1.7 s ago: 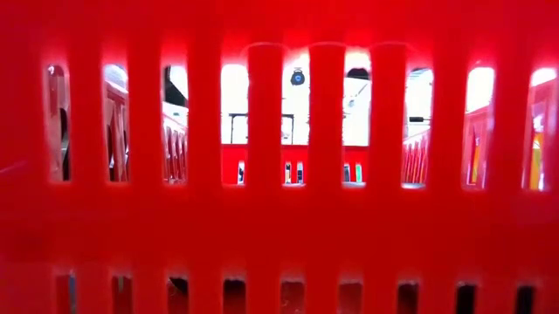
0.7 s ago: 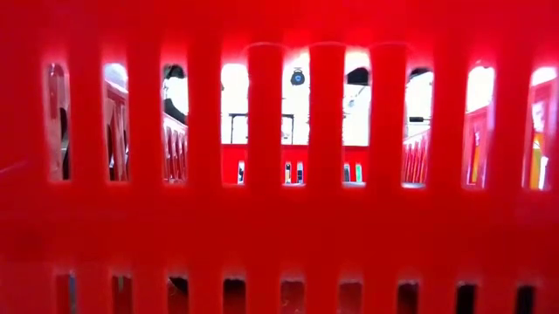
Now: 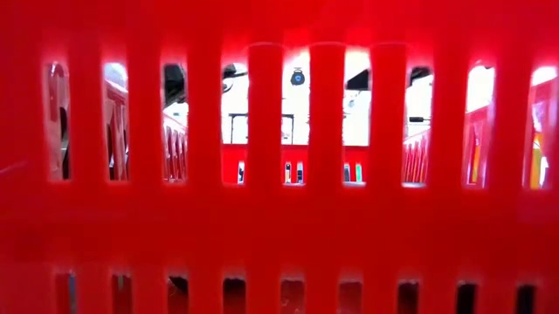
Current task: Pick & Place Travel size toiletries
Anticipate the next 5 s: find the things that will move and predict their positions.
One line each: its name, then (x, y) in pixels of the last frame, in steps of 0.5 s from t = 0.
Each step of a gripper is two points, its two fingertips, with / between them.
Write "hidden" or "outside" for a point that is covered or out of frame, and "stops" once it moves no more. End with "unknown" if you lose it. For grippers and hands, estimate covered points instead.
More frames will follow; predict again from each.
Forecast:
left gripper: (214, 144)/(192, 144) (219, 150)/(195, 150) (225, 156)/(198, 156) (231, 163)/(203, 163) (242, 170)/(214, 170) (244, 178)/(217, 178) (241, 179)/(215, 179) (236, 175)/(211, 175) (233, 174)/(209, 174) (233, 179)/(211, 179) (232, 181)/(211, 181)
right gripper: (344, 85)/(353, 87) (345, 86)/(353, 89) (345, 88)/(353, 92) (346, 90)/(354, 93) (346, 91)/(354, 94) (347, 92)/(354, 95) stops

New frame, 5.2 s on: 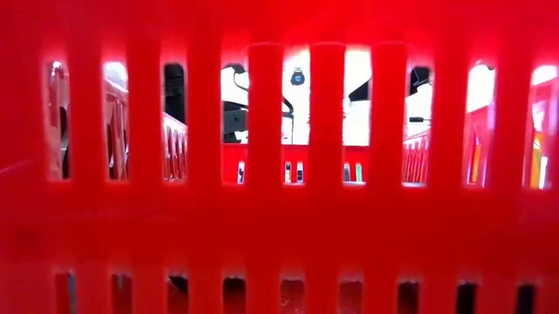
gray toiletry tube: hidden hidden hidden hidden hidden (230, 88) hidden (359, 85) stops
left gripper: (232, 181)/(211, 181) (231, 182)/(214, 182) (231, 183)/(217, 183) (228, 169)/(214, 169) (226, 121)/(212, 124) (250, 75)/(237, 81) (302, 65)/(293, 71) stops
right gripper: (348, 96)/(355, 99) (348, 96)/(355, 99) (348, 96)/(355, 99) (348, 96)/(355, 99) (348, 86)/(356, 89) (348, 71)/(357, 72) outside (353, 70)/(367, 73) stops

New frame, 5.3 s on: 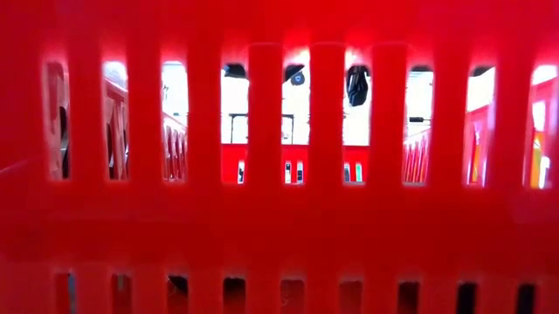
gray toiletry tube: (357, 85) (357, 85) (357, 84) (357, 83) (358, 83) (359, 84) (383, 125) (373, 155) (354, 180) (339, 201) (339, 201)
left gripper: (304, 65)/(293, 71) (304, 65)/(293, 71) (319, 67)/(308, 72) (344, 69)/(334, 76) (359, 69)/(347, 75) (368, 68)/(353, 72) (409, 118)/(382, 115) outside outside outside outside

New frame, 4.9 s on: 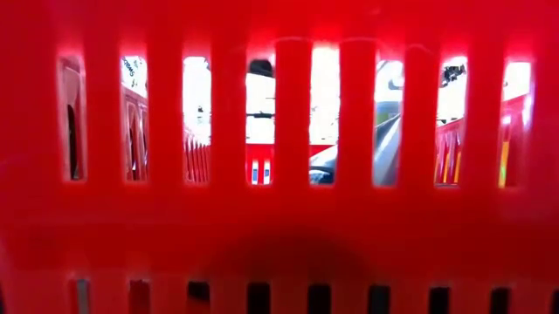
right gripper: outside (324, 72)/(336, 75) (320, 68)/(336, 75) (315, 64)/(336, 75) (266, 78)/(316, 82) (263, 111)/(311, 100) (254, 124)/(303, 113) (253, 128)/(299, 125) (258, 130)/(300, 136) (263, 132)/(301, 148) (280, 129)/(306, 133)

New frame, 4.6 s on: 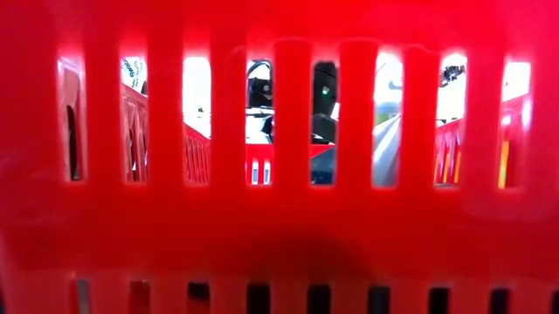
red slotted plastic basket: (288, 157) (288, 157) (288, 157) (288, 157) (288, 157) (288, 157) (288, 157) (288, 157) (288, 157) (281, 157) (276, 157)
gray toiletry tube: (339, 201) (339, 201) (339, 201) (339, 201) (339, 201) (339, 201) (339, 201) (339, 201) (339, 201) (299, 201) (273, 201)
right gripper: (264, 133)/(301, 150) (284, 128)/(308, 129) outside outside outside outside outside outside outside outside outside

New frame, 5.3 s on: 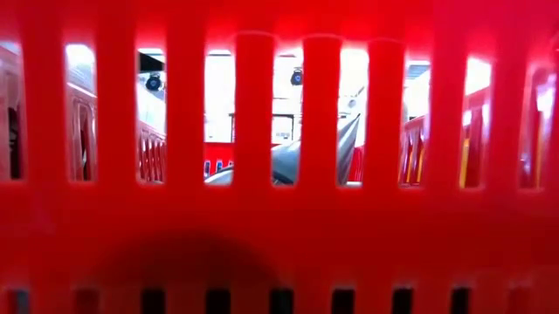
left gripper: (171, 68)/(163, 68) (171, 68)/(163, 68) (171, 68)/(163, 68) (171, 68)/(163, 68) (171, 68)/(163, 68) (171, 68)/(163, 68) (169, 70)/(162, 71) (164, 75)/(160, 79) (162, 78)/(159, 84) stops

